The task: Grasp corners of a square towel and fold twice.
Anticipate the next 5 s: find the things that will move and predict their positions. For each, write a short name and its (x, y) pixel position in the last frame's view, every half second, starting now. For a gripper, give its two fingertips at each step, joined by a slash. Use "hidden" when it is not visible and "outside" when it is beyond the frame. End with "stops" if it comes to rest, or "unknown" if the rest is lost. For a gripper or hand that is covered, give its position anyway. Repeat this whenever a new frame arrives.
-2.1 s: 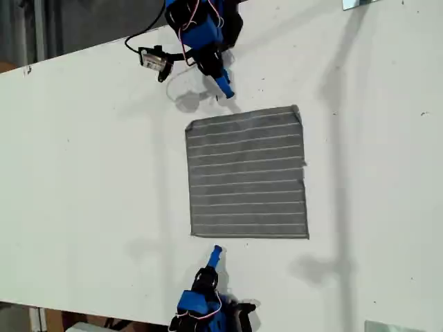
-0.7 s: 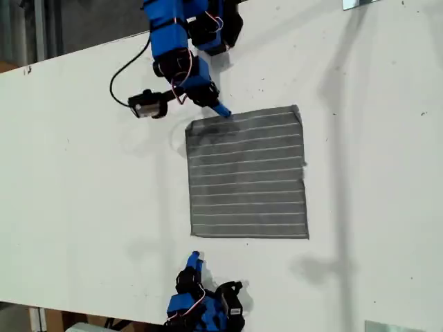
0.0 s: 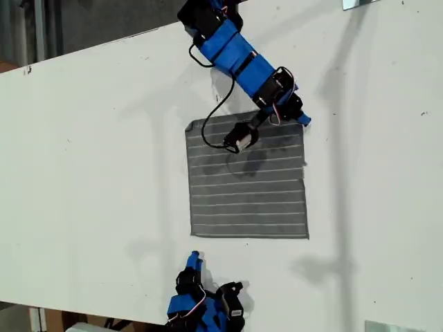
gray striped towel: (247, 176) (247, 176) (248, 176) (247, 176) (247, 176) (247, 176) (248, 176) (248, 176) (248, 177) (241, 178) (225, 180)
robot's left gripper: (197, 253)/(198, 257) (197, 252)/(198, 256) (200, 251)/(201, 255) (226, 255)/(225, 260) (272, 242)/(267, 250) (299, 230)/(291, 237) (303, 229)/(294, 236) (311, 226)/(311, 226) (311, 227)/(310, 228) (281, 218)/(281, 218) (238, 223)/(238, 224)
robot's right gripper: (281, 100)/(297, 116) (287, 108)/(299, 119) (288, 110)/(289, 111) (284, 111)/(285, 111) (284, 110)/(285, 111) (285, 110)/(285, 111) (285, 111)/(286, 111) (285, 111)/(286, 111) (278, 103)/(279, 103) (255, 114)/(256, 114) (212, 129)/(212, 130)

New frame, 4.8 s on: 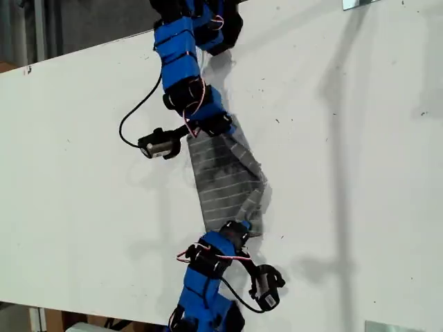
gray striped towel: (230, 179) (218, 181) (202, 185) (200, 185) (204, 185) (207, 184) (207, 184) (207, 184) (201, 164) stops
robot's left gripper: (252, 218)/(252, 218) (215, 228)/(215, 229) (190, 232)/(190, 233) (187, 234)/(187, 234) (210, 231)/(210, 232) (218, 230)/(218, 231) (218, 231)/(214, 242) (213, 236)/(210, 248) (212, 240)/(210, 252) (204, 249)/(204, 259) (197, 252)/(198, 261)
robot's right gripper: (227, 125)/(227, 125) (194, 134)/(194, 134) (170, 136)/(170, 137) (174, 138)/(174, 139) (191, 130)/(191, 130) (202, 127)/(203, 127) (201, 124)/(210, 141) (191, 120)/(200, 138) (195, 110)/(195, 111) (197, 89)/(197, 90) (184, 110)/(184, 111)

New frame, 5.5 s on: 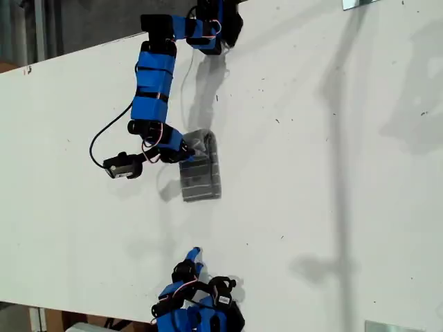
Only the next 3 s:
robot's left gripper: (197, 252)/(198, 261) (197, 252)/(198, 262) (197, 252)/(198, 262) (198, 251)/(198, 260) (202, 247)/(204, 253) (206, 248)/(205, 253) (238, 256)/(234, 257)
robot's right gripper: (187, 154)/(187, 154) (186, 165)/(192, 175) (177, 143)/(182, 155) (219, 88)/(218, 100) (233, 81)/(233, 93) stops

